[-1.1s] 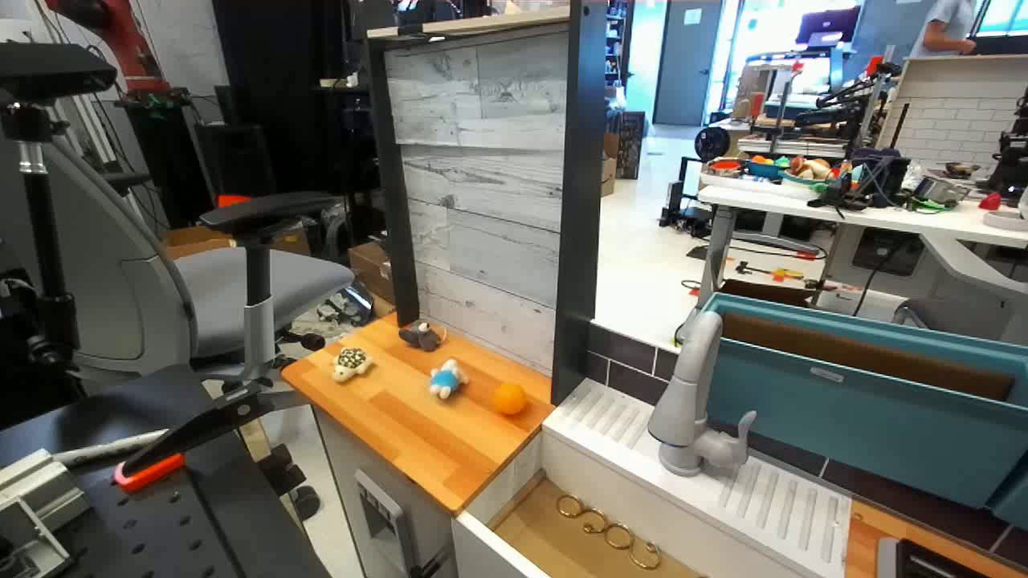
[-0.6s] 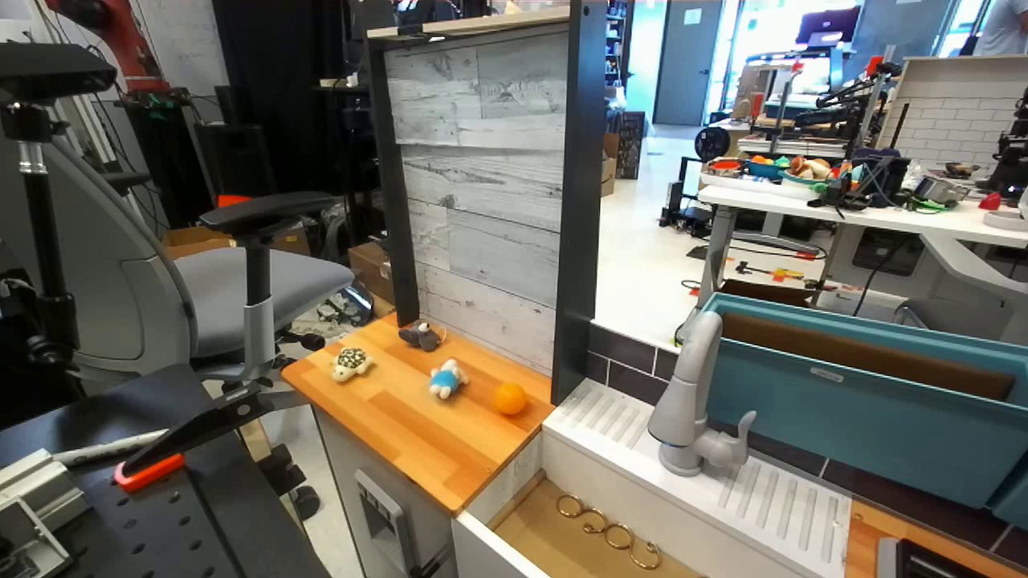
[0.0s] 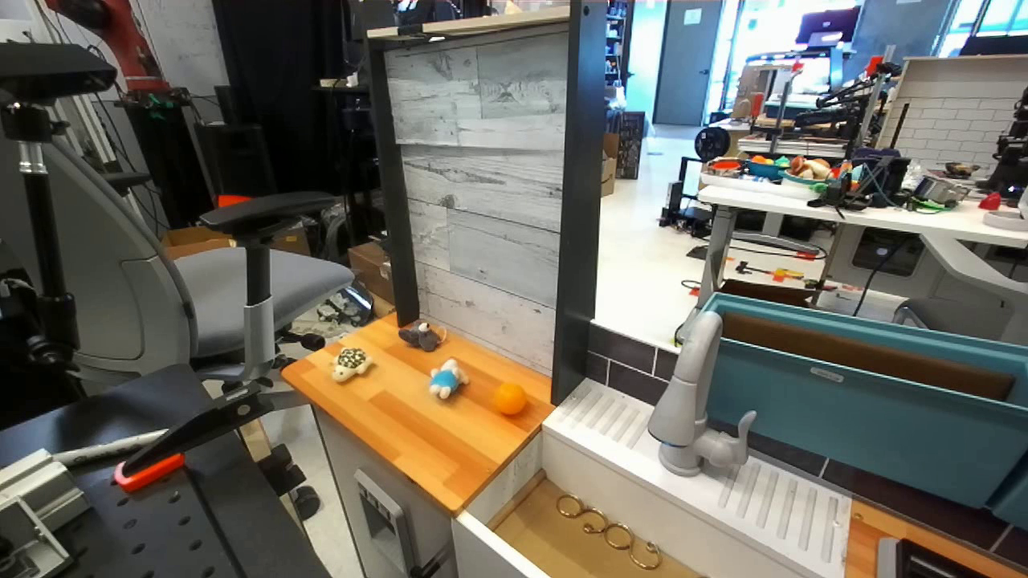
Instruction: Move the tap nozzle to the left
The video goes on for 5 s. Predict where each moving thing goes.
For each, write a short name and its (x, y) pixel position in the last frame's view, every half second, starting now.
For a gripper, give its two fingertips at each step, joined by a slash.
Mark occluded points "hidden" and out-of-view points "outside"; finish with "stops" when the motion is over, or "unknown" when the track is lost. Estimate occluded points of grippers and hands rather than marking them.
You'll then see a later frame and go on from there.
grey tap nozzle: (686, 379) (686, 379) (686, 379) (686, 379) (686, 379) (686, 379) (686, 379) (686, 379) (683, 377) (672, 371) (659, 353)
black two-finger gripper: outside outside outside (478, 183)/(609, 177) (557, 313)/(677, 342) (622, 379)/(729, 422) (625, 380)/(723, 417) (629, 382)/(717, 413) (623, 382)/(712, 411) (584, 374)/(667, 402) (475, 371)/(546, 387)

